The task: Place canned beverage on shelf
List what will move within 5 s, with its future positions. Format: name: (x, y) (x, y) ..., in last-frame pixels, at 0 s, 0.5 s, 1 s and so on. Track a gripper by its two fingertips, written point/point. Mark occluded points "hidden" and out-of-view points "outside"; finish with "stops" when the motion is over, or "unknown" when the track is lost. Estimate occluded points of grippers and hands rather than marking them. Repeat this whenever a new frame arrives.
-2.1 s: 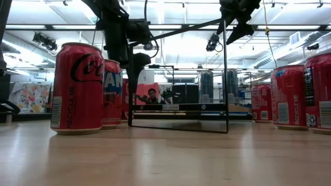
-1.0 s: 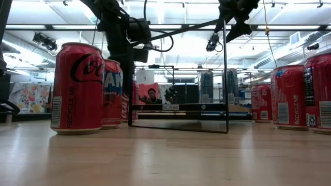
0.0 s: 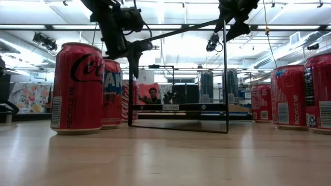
red Coca-Cola can: (127, 101) (127, 101) (127, 101) (129, 99) (140, 89) (151, 79) (175, 77) (188, 83) (190, 79) (188, 69) (186, 57)
robot's left gripper: (119, 84)/(137, 78) (124, 72)/(144, 65) (122, 85)/(144, 80) (117, 97)/(139, 94) (124, 97)/(137, 90) (148, 77)/(152, 70) (175, 72)/(179, 67) (189, 77)/(191, 72) (186, 76)/(191, 69) (183, 78)/(187, 71) (177, 65)/(180, 57)
robot's right gripper: (214, 33)/(222, 43) (212, 31)/(219, 41) (211, 29)/(218, 40) (211, 30)/(218, 40) (211, 30)/(218, 40) (210, 29)/(218, 40) (217, 35)/(225, 45) (219, 36)/(228, 45) (219, 36)/(228, 45) (223, 37)/(228, 49) (206, 34)/(208, 46)

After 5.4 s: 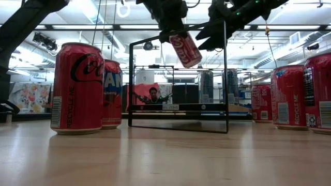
red Coca-Cola can: (185, 49) (185, 47) (186, 45) (186, 44) (188, 43) (193, 41) (201, 45) (207, 56) (210, 68) (202, 83) (199, 87)
robot's left gripper: (182, 47)/(186, 37) (185, 43)/(188, 32) (185, 43)/(188, 33) (190, 38)/(192, 29) (189, 39)/(192, 29) (186, 33)/(190, 22) (178, 26)/(183, 15) (176, 33)/(180, 23) (165, 42)/(169, 32) stops
robot's right gripper: (195, 39)/(198, 50) (186, 40)/(190, 49) (181, 44)/(185, 51) (179, 38)/(184, 51) (180, 41)/(184, 51) (185, 41)/(189, 51) (193, 42)/(197, 53) (197, 48)/(205, 58) (197, 70)/(208, 77) (190, 85)/(203, 90) (187, 90)/(201, 95)

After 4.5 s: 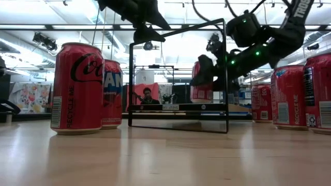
robot's left gripper: (165, 40)/(170, 29) (165, 41)/(170, 30) (165, 41)/(170, 30) (164, 42)/(170, 31) (166, 45)/(172, 33) (169, 49)/(175, 37) stops
robot's right gripper: (190, 85)/(203, 90) (187, 90)/(201, 95) (188, 81)/(202, 87) (194, 68)/(207, 74) (201, 71)/(213, 76) (204, 81)/(215, 80) (201, 79)/(211, 79) (216, 60)/(225, 62) (249, 63)/(260, 70) (257, 75)/(267, 78) (256, 86)/(263, 87)

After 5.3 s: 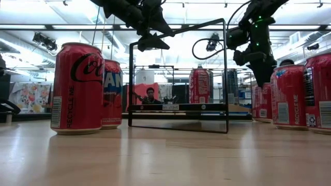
red Coca-Cola can: (264, 102) (262, 102) (263, 102) (263, 103) (260, 87) (247, 74) (237, 78) (226, 83) stops
robot's right gripper: (259, 87)/(266, 88) (253, 79)/(259, 81) (254, 84)/(260, 87) (263, 97)/(269, 100) (267, 85)/(268, 88) (254, 65)/(251, 72) (239, 70)/(237, 75) (235, 77)/(225, 80) (238, 77)/(225, 79) (235, 50)/(232, 58) (213, 53)/(231, 59)

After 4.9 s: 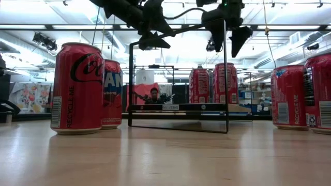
robot's left gripper: (170, 47)/(175, 36) (170, 47)/(174, 35) (168, 50)/(172, 38) (168, 50)/(172, 38) (168, 50)/(172, 38) (168, 50)/(172, 38) (168, 50)/(172, 38) (168, 50)/(172, 38) (168, 50)/(172, 38) (155, 47)/(157, 29) (137, 38)/(140, 19)
robot's right gripper: (218, 52)/(234, 58) (212, 63)/(231, 65) (212, 69)/(231, 72) (213, 79)/(231, 82) (220, 80)/(228, 84) (234, 81)/(222, 85) (238, 81)/(224, 84) (239, 71)/(229, 75) (234, 72)/(228, 74) (242, 58)/(239, 62) (238, 35)/(242, 46)

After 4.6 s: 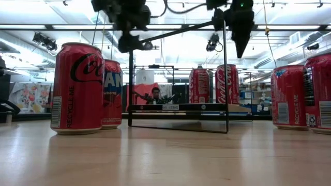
red Fanta can: (291, 97) (291, 97) (291, 97) (292, 97) (292, 97) (293, 97) (286, 87) (279, 78) (272, 68) (252, 72) (233, 76)
robot's left gripper: (145, 49)/(147, 30) (142, 36)/(148, 17) (153, 24)/(164, 2) (152, 20)/outside (142, 11)/outside (140, 17)/outside (135, 22)/(140, 1) (135, 22)/(140, 1) (135, 22)/(140, 1) (136, 22)/(141, 1) (132, 22)/(137, 1)
robot's right gripper: (239, 54)/(240, 58) (244, 33)/(249, 46) (270, 63)/(281, 71) (270, 70)/(286, 77) (272, 59)/(288, 68) (274, 64)/(294, 71) (284, 77)/(302, 81) (289, 96)/(300, 99) (276, 62)/(269, 73) (237, 58)/(226, 66) (226, 78)/(212, 81)

